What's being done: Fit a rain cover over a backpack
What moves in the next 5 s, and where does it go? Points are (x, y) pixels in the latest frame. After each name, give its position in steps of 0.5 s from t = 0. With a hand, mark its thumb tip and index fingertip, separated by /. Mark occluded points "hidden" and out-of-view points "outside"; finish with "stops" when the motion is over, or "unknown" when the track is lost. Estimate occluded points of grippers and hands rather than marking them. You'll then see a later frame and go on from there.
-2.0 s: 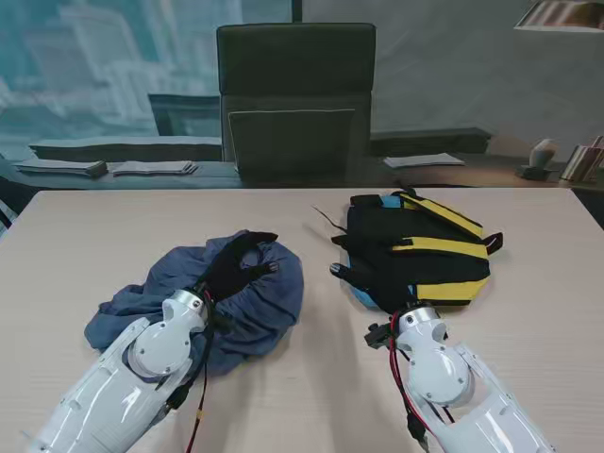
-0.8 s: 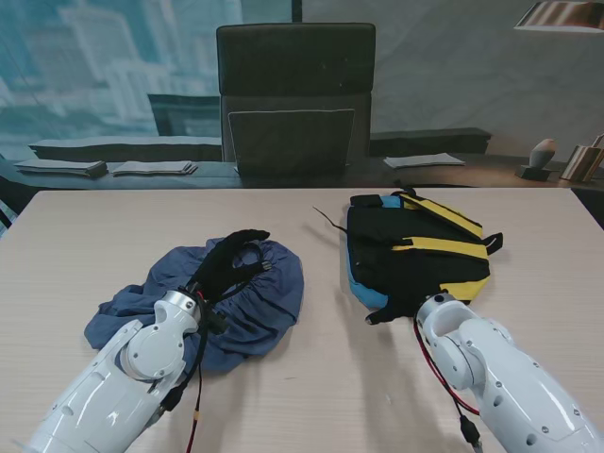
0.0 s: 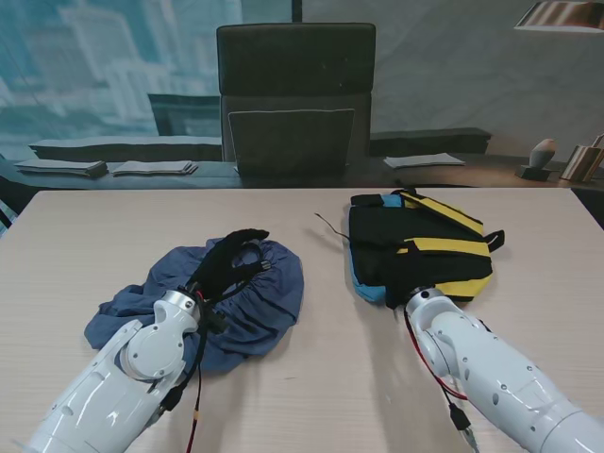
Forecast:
yellow, blue and black backpack: (418, 250) (415, 243) (405, 253) (392, 262) (384, 261) (382, 261) (375, 257) (363, 245) (360, 213) (361, 199) (374, 195)
navy rain cover: (208, 304) (208, 304) (208, 304) (208, 304) (208, 304) (208, 304) (208, 304) (208, 304) (208, 304) (208, 304) (249, 304)
left hand: (269, 265)/(268, 234) (277, 280)/(279, 234) (303, 280)/(318, 222) (326, 276)/(349, 229) (326, 252)/(339, 228) (326, 250)/(335, 230) (320, 251)/(331, 229) (317, 245)/(321, 194) (259, 270)/(265, 219) (267, 335)/(276, 306) (314, 323)/(326, 302)
right hand: (389, 300)/(383, 255) (389, 273)/(379, 238) (380, 267)/(375, 235) (369, 272)/(365, 237) (371, 287)/(368, 220) (367, 293)/(366, 232) (364, 278)/(364, 241) (362, 261)/(364, 229) (372, 229)/(375, 197) (386, 208)/(393, 176) (403, 204)/(411, 173)

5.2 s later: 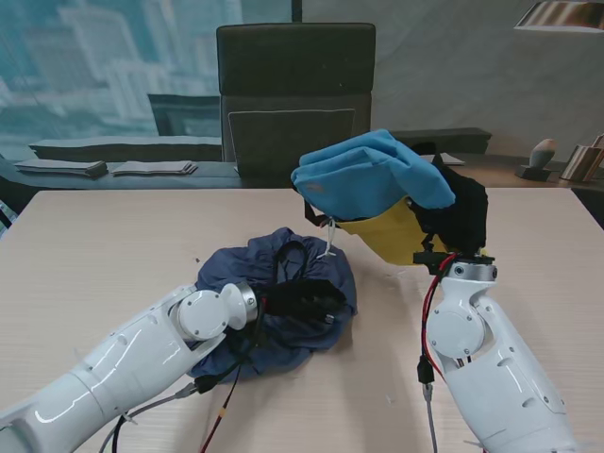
yellow, blue and black backpack: (378, 193) (380, 194) (383, 194) (391, 196) (392, 204) (391, 205) (386, 211) (348, 239) (330, 250) (327, 259) (328, 258)
navy rain cover: (263, 304) (265, 305) (280, 305) (311, 306) (313, 307) (306, 301) (285, 297) (283, 294) (284, 288) (289, 279) (290, 280)
left hand: (331, 319)/(344, 301) (303, 317)/(314, 287) (306, 326)/(317, 312) (318, 325)/(335, 311) (281, 324)/(298, 297) (271, 279)/(267, 256) (243, 250)/(232, 241) (243, 239)/(230, 229) (244, 240)/(230, 230) (245, 250)/(234, 238) (248, 259)/(239, 242)
right hand: (410, 203)/(418, 172) (413, 203)/(423, 173) (418, 203)/(429, 173) (427, 207)/(439, 176) (428, 216)/(442, 183) (426, 217)/(439, 185) (423, 220)/(436, 189) (375, 243)/(383, 211) (338, 261)/(337, 226) (324, 276)/(315, 240) (317, 277)/(304, 240)

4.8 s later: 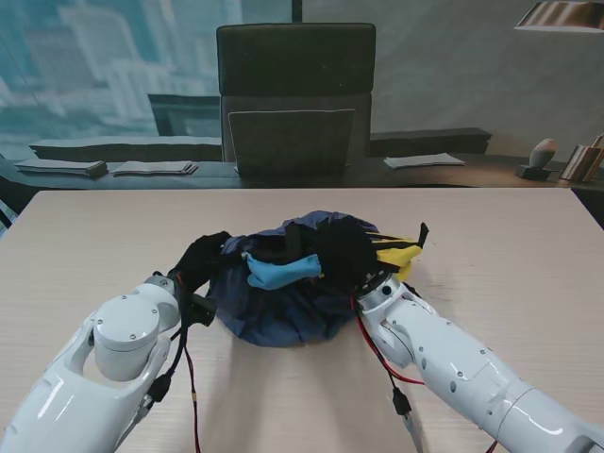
yellow, blue and black backpack: (328, 257) (328, 261) (333, 266) (330, 269) (328, 270) (317, 272) (310, 273) (305, 274) (300, 277) (291, 277) (292, 269)
navy rain cover: (292, 279) (288, 282) (300, 277) (299, 280) (302, 280) (288, 276) (282, 273) (281, 273) (277, 273) (275, 274) (273, 276)
left hand: (245, 256)/(236, 243) (253, 264)/(243, 241) (267, 283)/(261, 246) (271, 296)/(270, 249) (267, 293)/(273, 253) (253, 288)/(253, 252) (244, 284)/(241, 251) (240, 286)/(239, 250) (231, 303)/(238, 251) (251, 306)/(260, 246) (269, 313)/(269, 259)
right hand: (321, 276)/(308, 239) (310, 278)/(298, 243) (302, 286)/(292, 252) (294, 289)/(287, 256) (291, 291)/(285, 259) (335, 300)/(332, 243) (355, 329)/(348, 261) (349, 329)/(340, 270) (347, 312)/(333, 263) (332, 296)/(319, 259) (304, 283)/(290, 243)

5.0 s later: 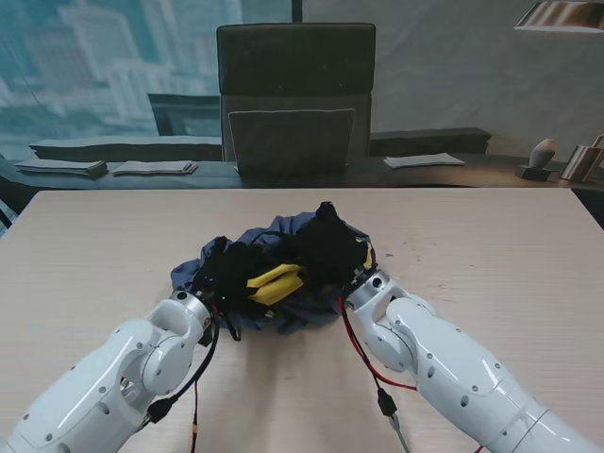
yellow, blue and black backpack: (292, 269) (293, 260) (290, 254) (293, 243) (293, 238) (301, 234) (307, 236) (307, 237) (310, 250) (310, 269) (310, 279)
navy rain cover: (273, 276) (288, 284) (282, 280) (290, 281) (291, 280) (296, 282) (299, 284) (299, 286) (299, 292) stops
left hand: (269, 313)/(269, 259) (253, 279)/(262, 243) (260, 265)/(257, 231) (257, 251)/(247, 218) (261, 244)/(247, 215) (281, 246)/(262, 218) (289, 249)/(270, 219) (288, 251)/(270, 222) (289, 259)/(274, 226) (290, 280)/(282, 245) (286, 290)/(288, 255)
right hand: (304, 283)/(290, 243) (296, 277)/(276, 234) (327, 286)/(311, 255) (335, 308)/(322, 277) (292, 317)/(291, 285) (305, 303)/(300, 277) (306, 302)/(299, 277) (294, 312)/(287, 288) (292, 326)/(272, 302) (316, 339)/(285, 310) (331, 343)/(300, 313)

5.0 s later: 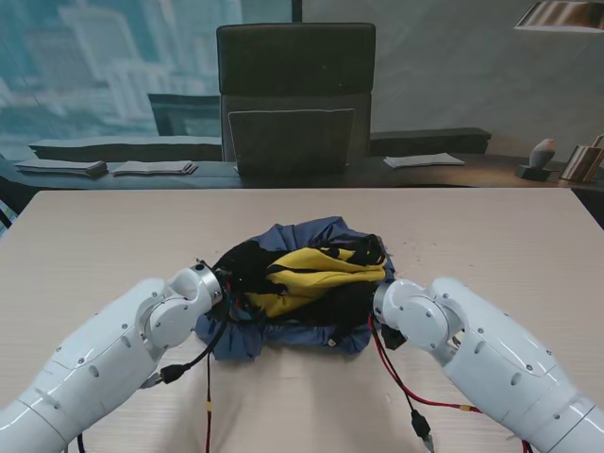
yellow, blue and black backpack: (310, 279) (309, 280) (307, 279) (303, 279) (301, 281) (298, 286) (293, 290) (283, 291) (277, 289) (271, 286) (245, 281)
navy rain cover: (295, 290) (299, 291) (298, 290) (294, 292) (289, 292) (285, 297) (281, 300) (273, 298) (267, 296) (258, 292) (234, 281)
left hand: (286, 290)/(288, 255) (291, 295)/(292, 254) (287, 304)/(292, 253) (280, 309)/(301, 253) (302, 275)/(318, 250) (306, 286)/(332, 263) (307, 305)/(328, 274) (295, 309)/(323, 278) (294, 321)/(317, 278) (285, 337)/(313, 289) (224, 344)/(264, 313)
right hand: (331, 343)/(300, 313) (332, 334)/(312, 306) (325, 321)/(316, 296) (322, 307)/(316, 284) (320, 304)/(314, 281) (323, 304)/(316, 283) (325, 300)/(318, 274) (320, 292)/(315, 265) (317, 292)/(313, 264) (315, 291)/(310, 263) (316, 282)/(319, 260)

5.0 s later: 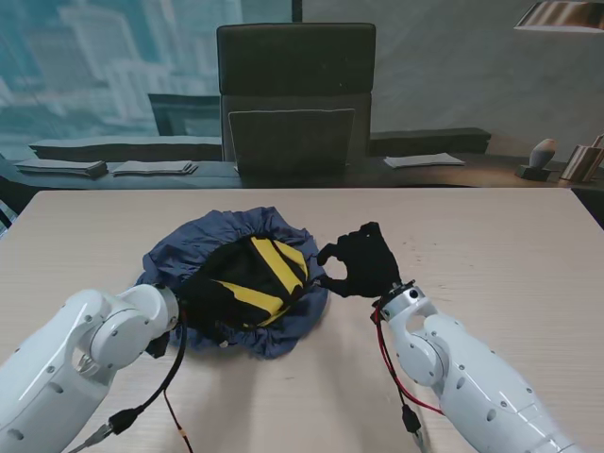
yellow, blue and black backpack: (245, 281) (241, 277) (239, 277) (236, 275) (240, 270) (266, 272) (279, 264) (280, 261) (282, 264) (285, 275) (285, 280)
navy rain cover: (234, 281) (230, 278) (228, 277) (225, 274) (228, 270) (257, 274) (270, 271) (270, 268) (271, 270) (275, 280) (278, 282)
left hand: (224, 344)/(264, 313) (241, 316)/(273, 266) (262, 319)/(274, 266) (267, 313)/(272, 271) (273, 294)/(273, 263) (287, 281)/(292, 252) (289, 262)/(300, 234) (288, 256)/(301, 230) (290, 258)/(303, 233) (293, 272)/(307, 246) (291, 282)/(308, 260)
right hand: (316, 282)/(319, 260) (319, 297)/(317, 276) (323, 294)/(322, 274) (324, 289)/(325, 270) (328, 284)/(329, 265) (342, 279)/(342, 262) (336, 287)/(333, 271) (322, 295)/(318, 273) (312, 308)/(309, 283) (331, 332)/(310, 304) (356, 332)/(330, 304)

